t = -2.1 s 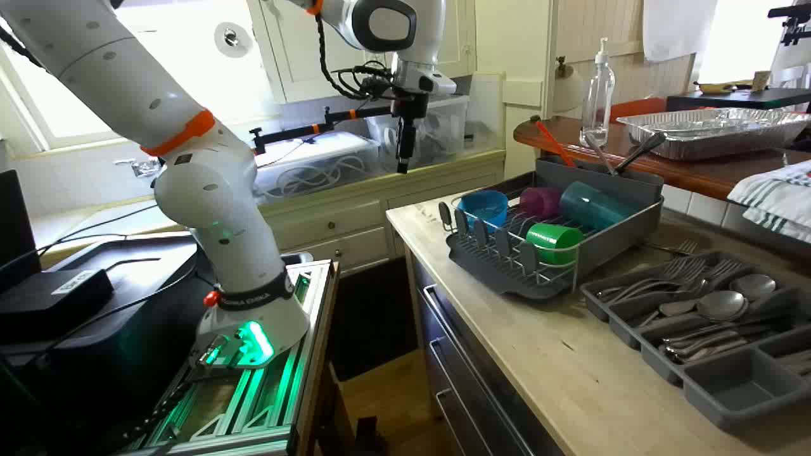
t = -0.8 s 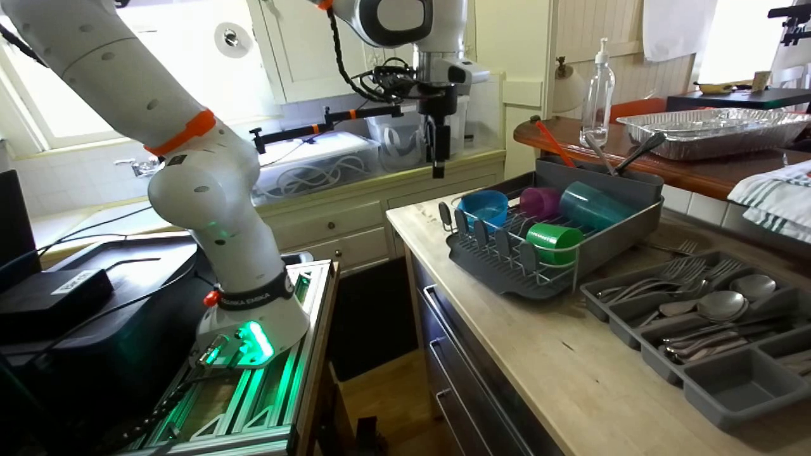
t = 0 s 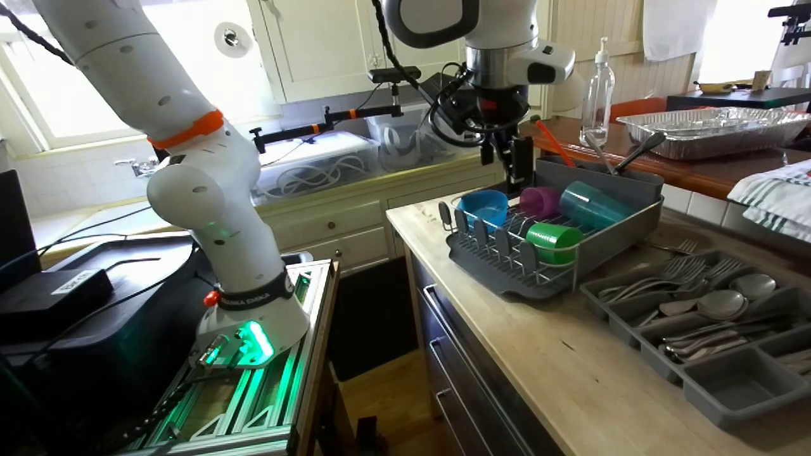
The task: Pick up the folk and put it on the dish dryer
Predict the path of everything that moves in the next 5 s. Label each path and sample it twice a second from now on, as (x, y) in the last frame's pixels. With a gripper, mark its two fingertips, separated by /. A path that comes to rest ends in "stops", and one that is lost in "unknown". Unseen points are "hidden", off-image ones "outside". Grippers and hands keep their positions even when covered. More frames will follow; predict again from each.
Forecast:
gripper: (512, 192)/(487, 167) (512, 192)/(487, 166) (537, 196)/(508, 170) (604, 208)/(562, 177) (661, 237)/(611, 206) (662, 255)/(616, 220) (647, 286)/(610, 248) (660, 277)/(637, 252) (664, 270)/(641, 247) (663, 289)/(642, 265) (657, 288)/(643, 270)

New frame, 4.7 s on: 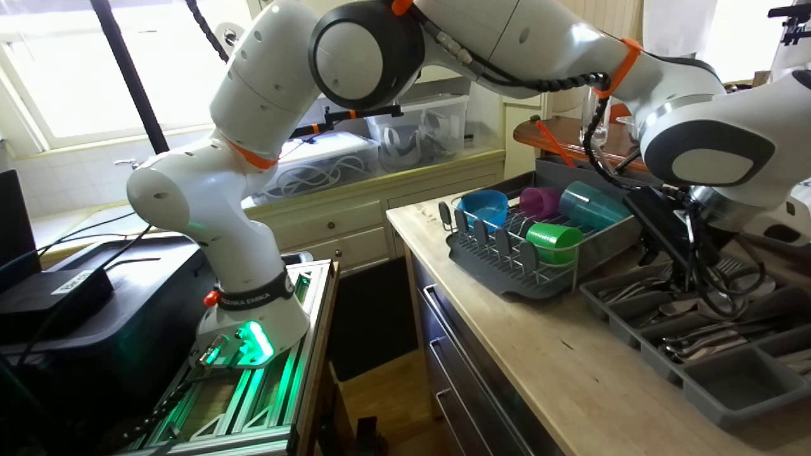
silver fork: (661, 280) (662, 282) (664, 284) (666, 289) (670, 295) (672, 299) stops
gripper: (662, 293)/(643, 268) (654, 284)/(645, 271) (659, 295)/(645, 273) (650, 288)/(646, 281) (670, 293)/(665, 286) (696, 298)/(690, 289) (652, 280)/(645, 268) (652, 296)/(639, 257) (646, 306)/(640, 264) (647, 309)/(644, 273) (653, 312)/(652, 294)

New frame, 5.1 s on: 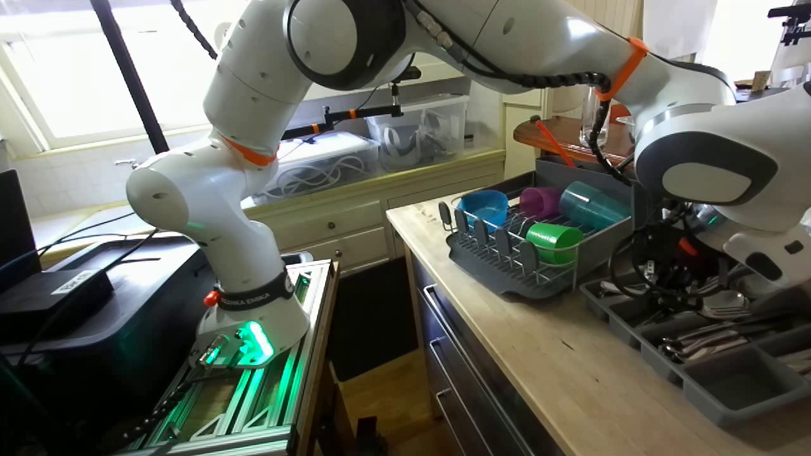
gray cutlery tray: (716, 329) (717, 331) (719, 335) (721, 341) (723, 346) stops
gripper: (654, 308)/(653, 294) (656, 306)/(654, 295) (660, 310)/(657, 301) (661, 313)/(658, 305) (695, 303)/(690, 294) (718, 273)/(710, 265) (701, 297)/(684, 273) (687, 317)/(662, 273) (683, 320)/(662, 275) (682, 314)/(668, 271) (680, 312)/(669, 270)

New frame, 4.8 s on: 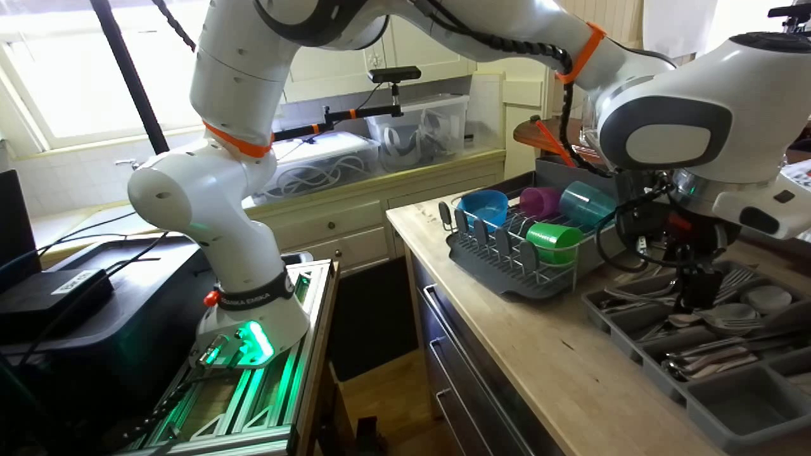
silver fork: (686, 308) (686, 308) (686, 308) (695, 304) (698, 300) (717, 262) (728, 198) (701, 125) (682, 110) (671, 103) (662, 98)
gripper: (681, 313)/(668, 270) (676, 312)/(671, 277) (680, 318)/(680, 294) (689, 317)/(689, 306) (690, 315)/(690, 311) (728, 296)/(728, 292) (730, 207)/(728, 203) (699, 120)/(696, 117) (687, 117)/(684, 114) (685, 115)/(683, 113) (669, 88)/(666, 86)

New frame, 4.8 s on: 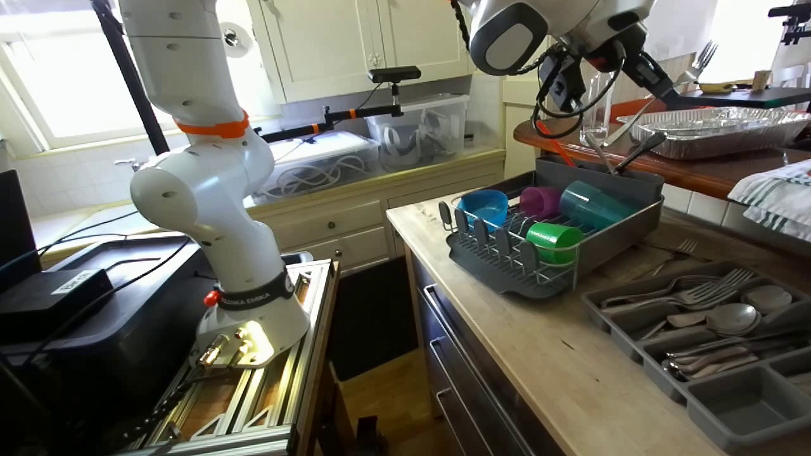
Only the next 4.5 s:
silver fork: (661, 98) (663, 99) (665, 101) (666, 105) (666, 123) (667, 131) (673, 145) (675, 159) (665, 170) (658, 179)
gripper: (670, 100)/(668, 98) (671, 87)/(668, 86) (671, 93)/(668, 92) (676, 104)/(673, 103) (678, 119)/(675, 118) (676, 133)/(673, 131) (681, 151)/(679, 148) (670, 168)/(666, 163) (696, 176)/(682, 151) (654, 178)/(638, 145)

